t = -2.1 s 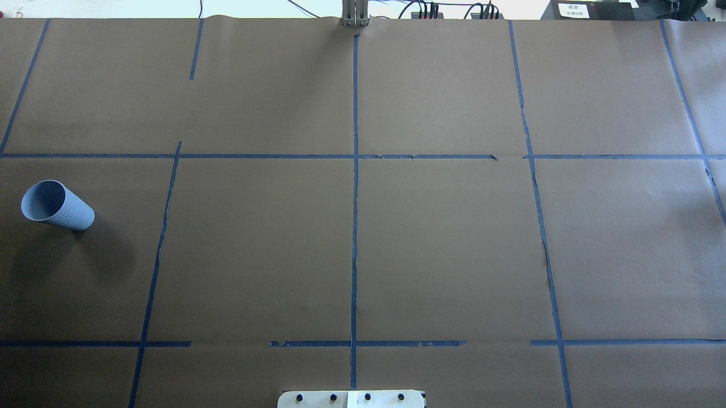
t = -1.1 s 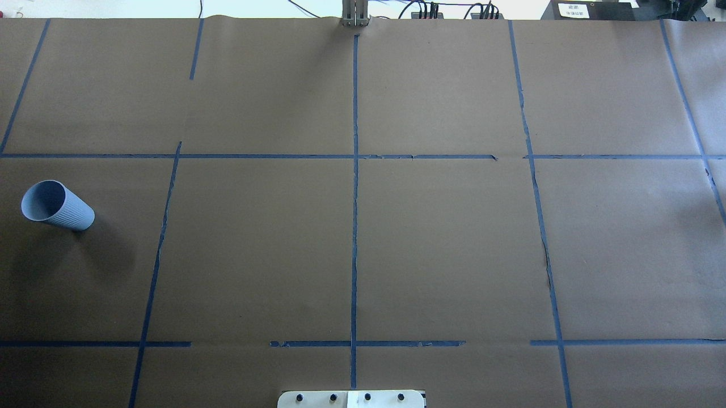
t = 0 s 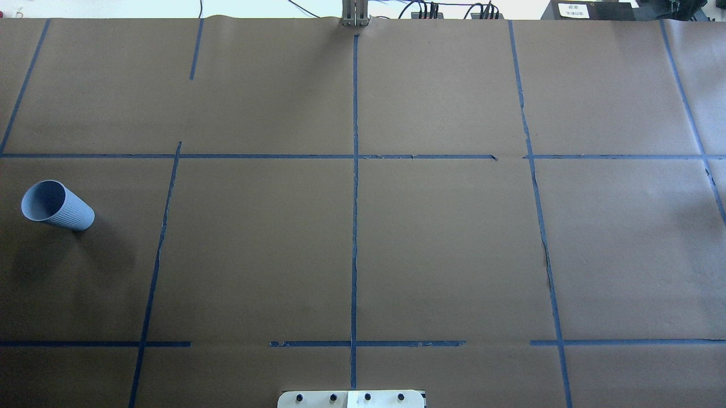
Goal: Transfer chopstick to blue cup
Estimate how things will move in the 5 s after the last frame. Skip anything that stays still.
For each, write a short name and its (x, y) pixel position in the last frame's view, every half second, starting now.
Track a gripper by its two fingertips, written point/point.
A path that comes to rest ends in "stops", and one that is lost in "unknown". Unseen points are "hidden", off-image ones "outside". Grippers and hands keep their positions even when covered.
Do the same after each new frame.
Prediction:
blue ribbed cup: (58, 205) (58, 205) (58, 205) (58, 205) (68, 198) (123, 187) (256, 190) (323, 206) (351, 214) stops
robot's left gripper: outside outside/(26, 196) outside/(40, 207) (14, 212)/(43, 209) (37, 210)/(39, 210) (85, 178)/(87, 177) (231, 194)/(233, 193) (301, 212)/(303, 212) (330, 220)/(332, 220) (334, 220)/(336, 220) (321, 222)/(347, 216)

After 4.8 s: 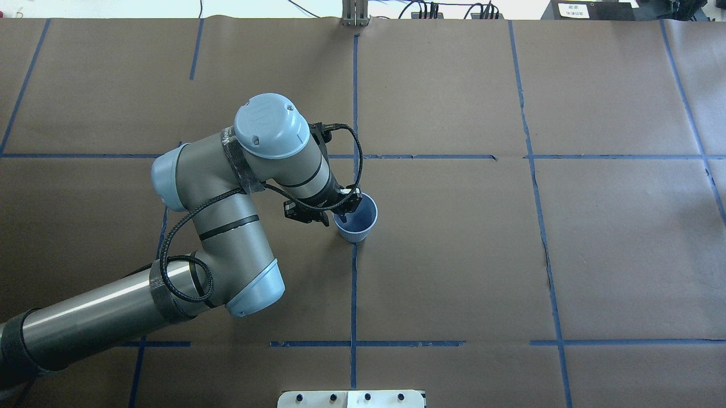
robot's left gripper: (326, 222)/(342, 218) (309, 214)/(353, 203) (266, 206)/(317, 193) (201, 197)/(255, 187) (177, 198)/(233, 188) (175, 198)/(231, 189) (175, 198)/(231, 188) (175, 198)/(231, 189) (171, 201)/(227, 191) (172, 202)/(227, 191) (174, 206)/(230, 193)

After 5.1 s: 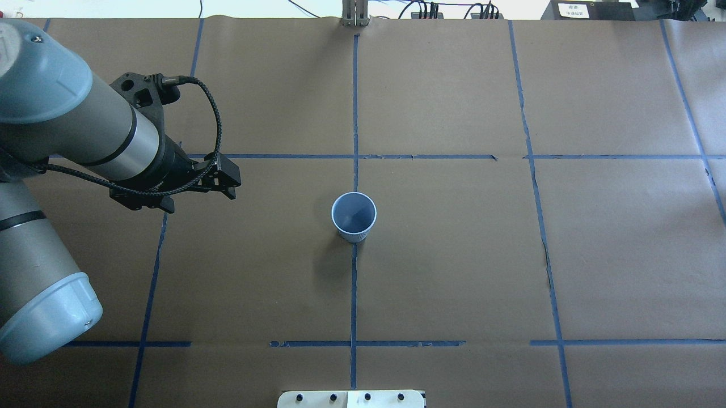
pink chopstick: hidden hidden hidden (561, 74) (477, 100) (382, 144) (359, 161) (354, 180) (346, 188) stops
robot's left gripper: (174, 207)/(230, 194) (170, 210)/(226, 198) (155, 210)/(211, 200) (91, 182)/(149, 181) outside/(61, 155) outside/(12, 140) outside/(4, 142) outside outside outside outside
robot's right gripper: outside outside outside (635, 3)/(641, 4) (462, 54)/(468, 55) (378, 105)/(384, 106) (355, 124)/(360, 125) (348, 149)/(353, 149) (341, 155)/(362, 154) (354, 131)/(409, 132) (497, 95)/(550, 90)

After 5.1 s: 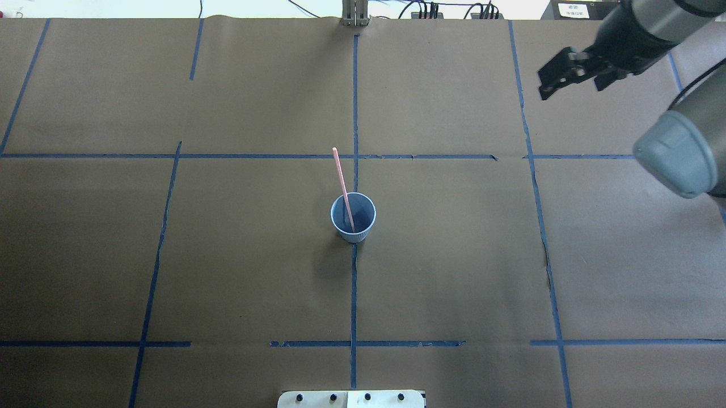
robot's right gripper: (541, 96)/(591, 87) (693, 131)/outside outside outside outside outside outside outside outside outside outside

